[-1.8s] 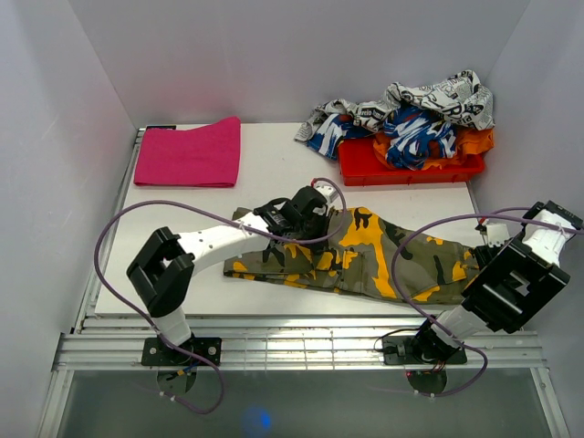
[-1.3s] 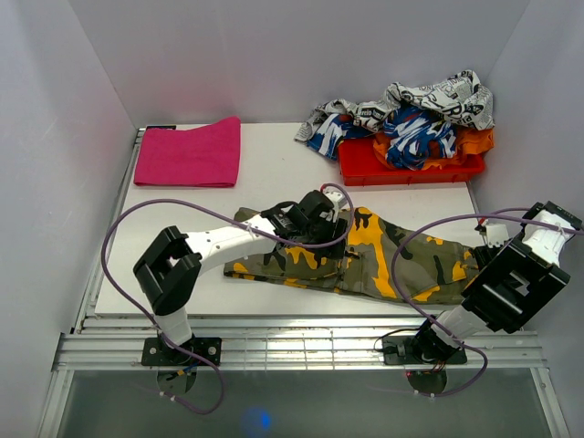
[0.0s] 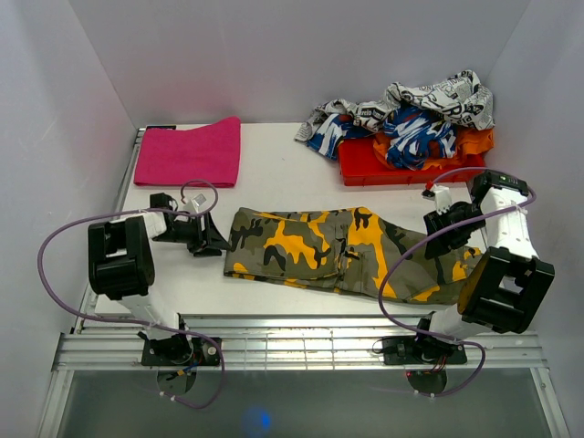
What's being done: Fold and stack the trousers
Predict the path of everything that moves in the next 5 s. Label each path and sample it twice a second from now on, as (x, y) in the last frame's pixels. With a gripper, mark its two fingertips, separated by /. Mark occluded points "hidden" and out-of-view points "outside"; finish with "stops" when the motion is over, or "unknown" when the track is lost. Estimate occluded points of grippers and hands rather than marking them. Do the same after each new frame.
camouflage trousers: (350, 255) (350, 255) (322, 249) (274, 238) (275, 238) (288, 240) (299, 242) (310, 245) (321, 250) (326, 249) (327, 247)
robot's left gripper: (222, 252)/(231, 247) (233, 248)/(235, 246) (193, 222)/(193, 222) (174, 203)/(174, 203) (195, 199)/(195, 199) (230, 194)/(230, 194) (292, 204)/(292, 204) (333, 215)/(333, 215) (358, 230)/(358, 230) (369, 236)/(369, 236) (383, 242)/(383, 242)
robot's right gripper: (425, 257)/(433, 253) (432, 259)/(440, 256) (437, 255)/(444, 252) (414, 261)/(427, 261) (397, 254)/(407, 261) (388, 259)/(388, 259) (386, 257)/(386, 257) stops

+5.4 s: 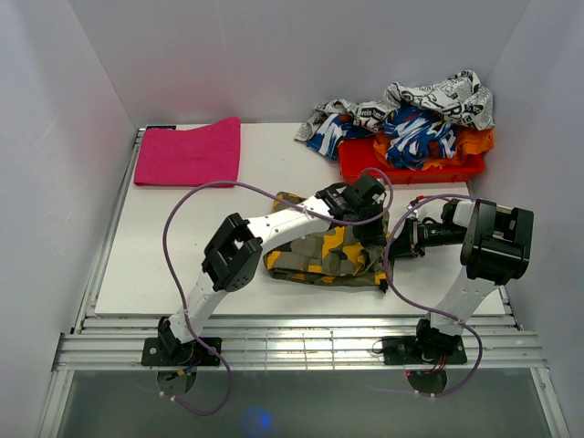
camouflage trousers: (328, 246) (332, 245) (332, 245) (333, 245) (333, 244) (329, 242) (334, 232) (333, 233) (333, 233) (327, 230) (314, 224)
robot's left gripper: (386, 245)/(386, 245) (396, 246)/(396, 246) (378, 250)/(394, 249) (326, 200)/(347, 203) (289, 258)/(293, 255) (270, 255)/(273, 251) (274, 200)/(278, 198) (285, 210)/(290, 204) (283, 195)/(287, 192) (278, 243)/(283, 236) (251, 215)/(261, 206)
robot's right gripper: (384, 255)/(384, 255) (383, 255)/(383, 255) (405, 245)/(410, 247) (401, 215)/(408, 215) (361, 251)/(365, 254) (365, 253)/(372, 256) (367, 215)/(374, 211) (368, 241)/(374, 244) (379, 240)/(385, 239) (381, 273)/(391, 274) (351, 248)/(361, 246)

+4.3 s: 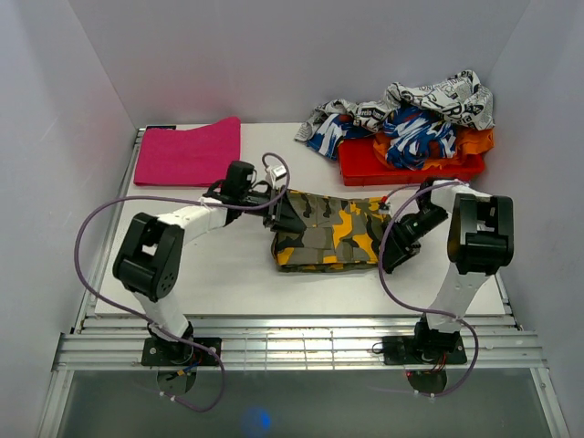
camouflage trousers: (333, 233) (320, 227) (308, 221) (299, 217) (299, 217) (296, 216) (292, 213) (290, 207) (279, 179) (234, 136) (195, 129)
robot's left gripper: (301, 231)/(305, 227) (259, 230)/(264, 222) (243, 201)/(256, 193) (234, 230)/(250, 219) (234, 246)/(249, 233) (242, 255)/(254, 244) (246, 242)/(246, 242) (241, 228)/(242, 228) (231, 198)/(232, 199) (177, 150)/(178, 150) (140, 151)/(141, 151)
robot's right gripper: (383, 267)/(390, 266) (365, 266)/(374, 265) (357, 238)/(372, 234) (353, 243)/(370, 249) (343, 229)/(358, 238) (335, 231)/(346, 236) (338, 233)/(339, 233) (336, 226)/(338, 226) (323, 195)/(324, 195) (273, 143)/(275, 143) (233, 152)/(234, 152)

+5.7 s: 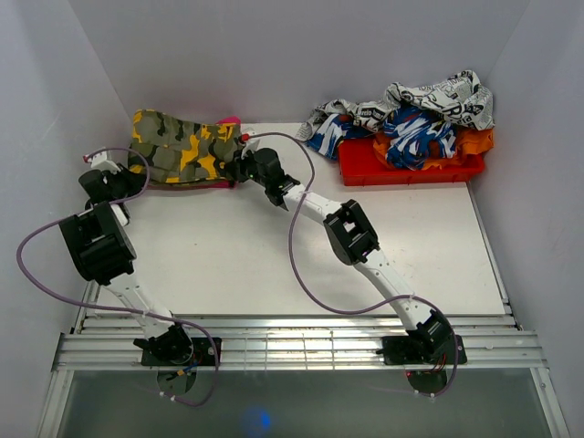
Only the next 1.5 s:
robot's left gripper: (141, 176)/(142, 176) (138, 174)/(139, 174) (122, 181)/(141, 169) (114, 150)/(139, 143)
robot's right gripper: (228, 164)/(229, 163) (224, 164)/(237, 157) (254, 140)/(275, 130) (331, 109)/(355, 97)

